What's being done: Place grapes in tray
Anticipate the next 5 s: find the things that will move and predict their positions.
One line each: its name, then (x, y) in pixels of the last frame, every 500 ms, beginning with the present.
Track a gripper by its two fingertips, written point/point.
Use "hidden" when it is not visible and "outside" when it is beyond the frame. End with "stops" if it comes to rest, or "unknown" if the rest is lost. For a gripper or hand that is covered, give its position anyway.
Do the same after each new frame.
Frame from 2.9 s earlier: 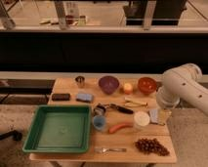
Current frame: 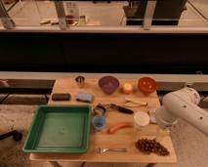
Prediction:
robot's right gripper: (158, 138)/(150, 114) (158, 141)/(150, 117) (161, 139)/(155, 112) (166, 142)/(158, 115) (167, 146)/(158, 120) (168, 149)/(157, 123) (167, 150)/(155, 124) (169, 155)/(156, 130) (165, 159)/(151, 134) (162, 161)/(148, 136) (160, 161)/(146, 137)

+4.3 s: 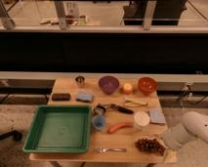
bunch of dark red grapes: (151, 147) (151, 147) (151, 147) (151, 147) (151, 147) (151, 148) (149, 147) (143, 145) (137, 142) (130, 139) (124, 137)
robot's right gripper: (163, 160)/(149, 135) (160, 161)/(146, 137) (160, 160)/(146, 136) (158, 160)/(147, 138) (155, 155)/(150, 144) (153, 150)/(152, 149) (153, 151)/(152, 149) (149, 148)/(148, 146) (146, 139)/(145, 137) (142, 130)/(140, 127) (134, 126)/(132, 123)

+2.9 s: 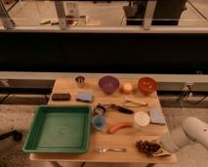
bunch of dark red grapes: (150, 148) (144, 145) (138, 143) (132, 140) (125, 137) (119, 135) (113, 132) (106, 129) (100, 127) (94, 124) (89, 122)
robot's right gripper: (153, 151)/(152, 149) (149, 148)/(148, 147) (146, 140)/(145, 139) (142, 130)/(141, 129) (137, 128)/(134, 124) (129, 123)/(127, 121) (119, 121)/(118, 119) (112, 120)/(111, 118) (103, 120)/(101, 119) (97, 119)/(96, 117) (93, 121)/(91, 119)

